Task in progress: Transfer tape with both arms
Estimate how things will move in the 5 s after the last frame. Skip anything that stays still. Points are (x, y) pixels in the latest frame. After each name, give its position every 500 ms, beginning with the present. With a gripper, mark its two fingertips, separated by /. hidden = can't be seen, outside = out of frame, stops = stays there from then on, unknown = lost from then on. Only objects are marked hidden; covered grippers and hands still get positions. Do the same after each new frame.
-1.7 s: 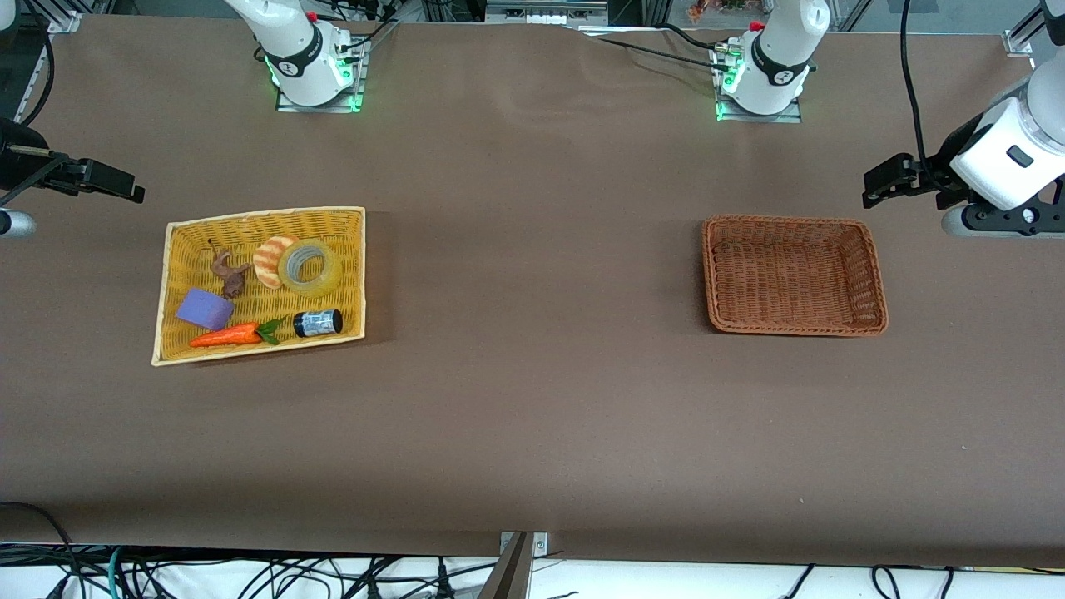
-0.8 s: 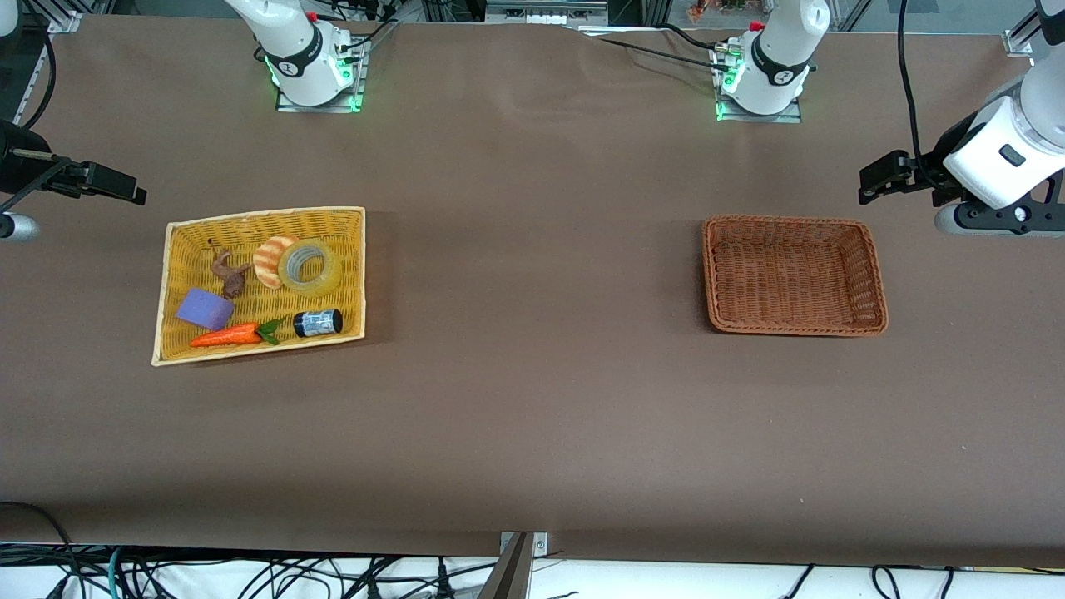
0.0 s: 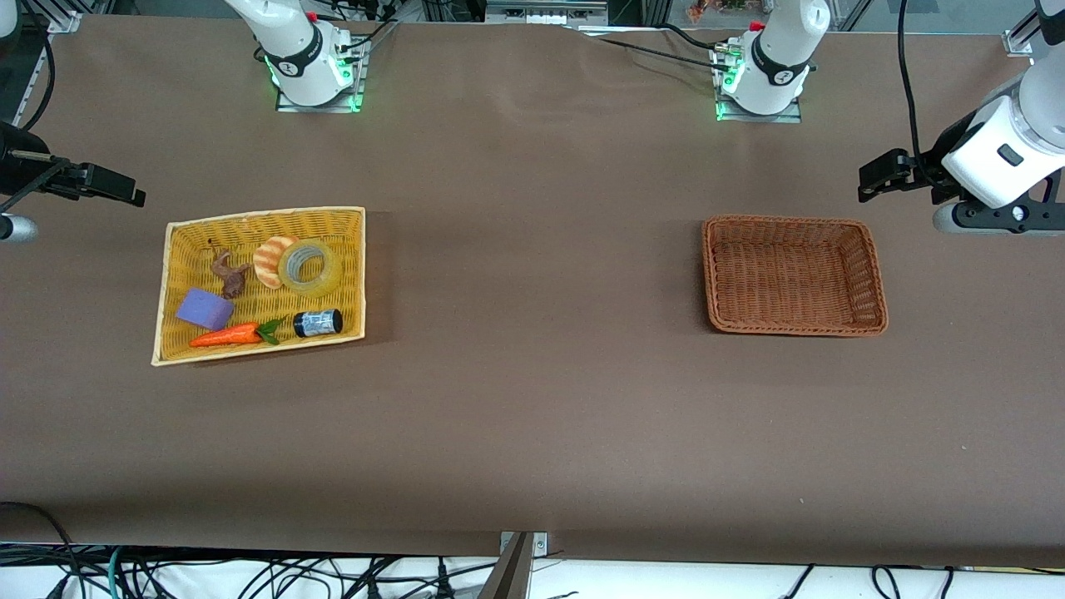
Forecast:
robot's right gripper: (81, 194)/(140, 200) (80, 195)/(139, 201) (78, 195)/(138, 202) (116, 217)/(173, 221) (194, 260)/(244, 261) (265, 259)/(309, 261) (284, 257)/(327, 259) (301, 259)/(342, 260) (313, 264)/(344, 265) (321, 268)/(330, 268) (299, 252)/(310, 252)

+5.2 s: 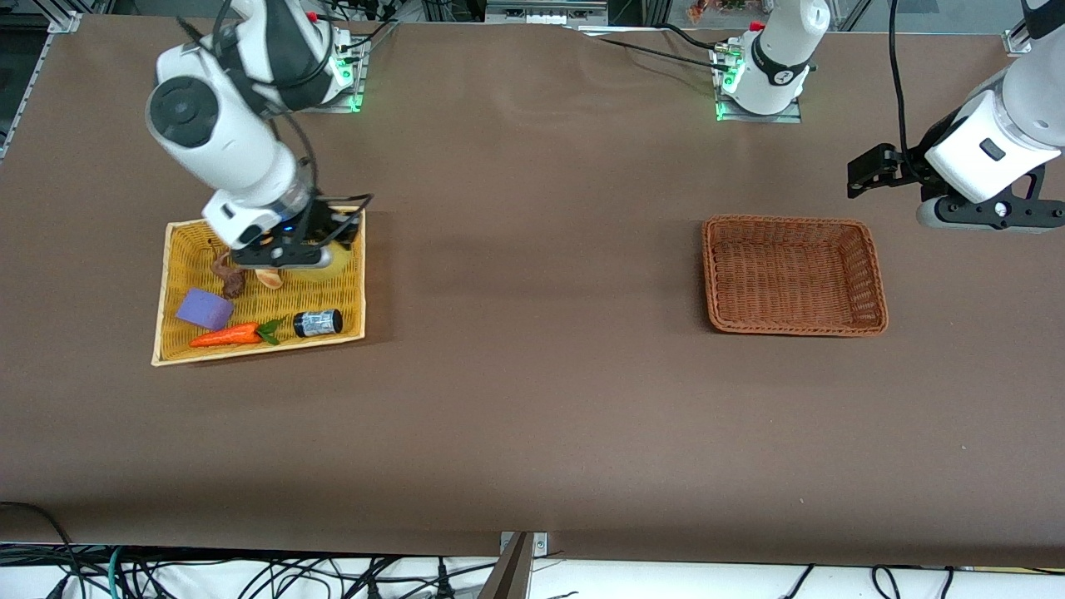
yellow tape roll: (321, 253) (474, 243) (530, 256) hidden hidden (544, 260) (544, 260) (544, 260) (544, 260) (544, 260) (565, 260)
robot's left gripper: (852, 190)/(919, 194) (852, 190)/(919, 193) (852, 189)/(919, 193) (852, 189)/(919, 193) (848, 191)/(914, 195) (816, 205)/(877, 209) (704, 230)/(756, 234) (583, 248)/(628, 243) (552, 260)/(593, 253) (542, 260)/(579, 254) (554, 259)/(568, 257)
robot's right gripper: (338, 245)/(351, 245) (490, 237)/(502, 238) (551, 251)/(562, 252) (552, 258)/(562, 258) (556, 262)/(573, 262) (503, 261)/(552, 263) (313, 265)/(373, 263) (147, 278)/(206, 273) (47, 219)/(113, 219) (33, 201)/(100, 204) (47, 211)/(114, 212)

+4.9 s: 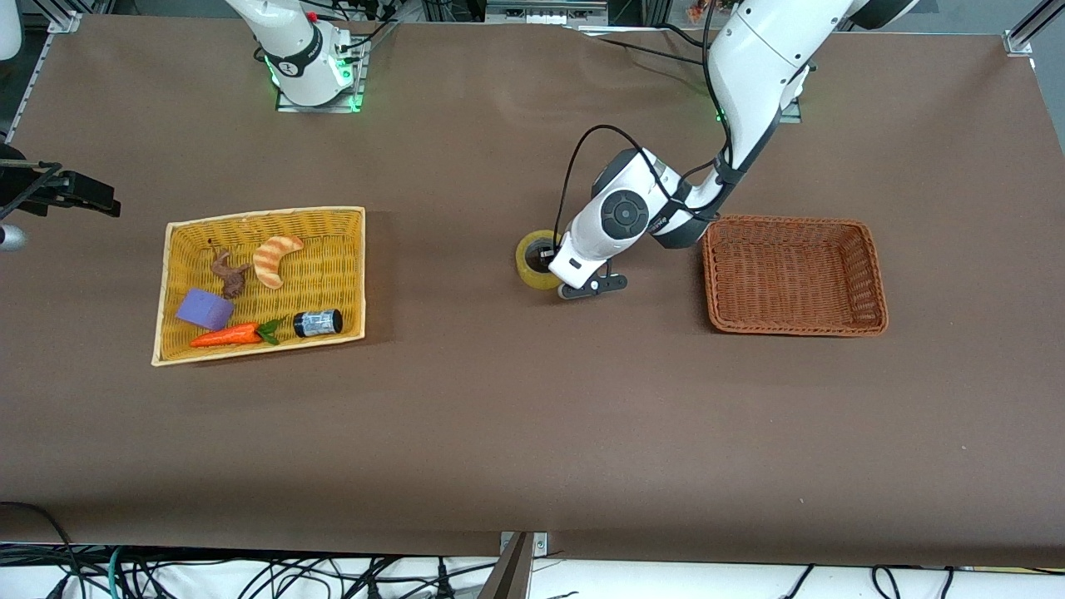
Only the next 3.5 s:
yellow tape roll: (544, 260) (631, 260) (717, 261) (760, 272) (768, 279) stops
robot's left gripper: (550, 259)/(571, 256) (582, 262)/(593, 262) (724, 266)/(736, 270) (786, 278)/(796, 282) (782, 285)/(797, 291) (818, 261)/(868, 280) (852, 173)/(915, 192) (844, 212)/(907, 218)

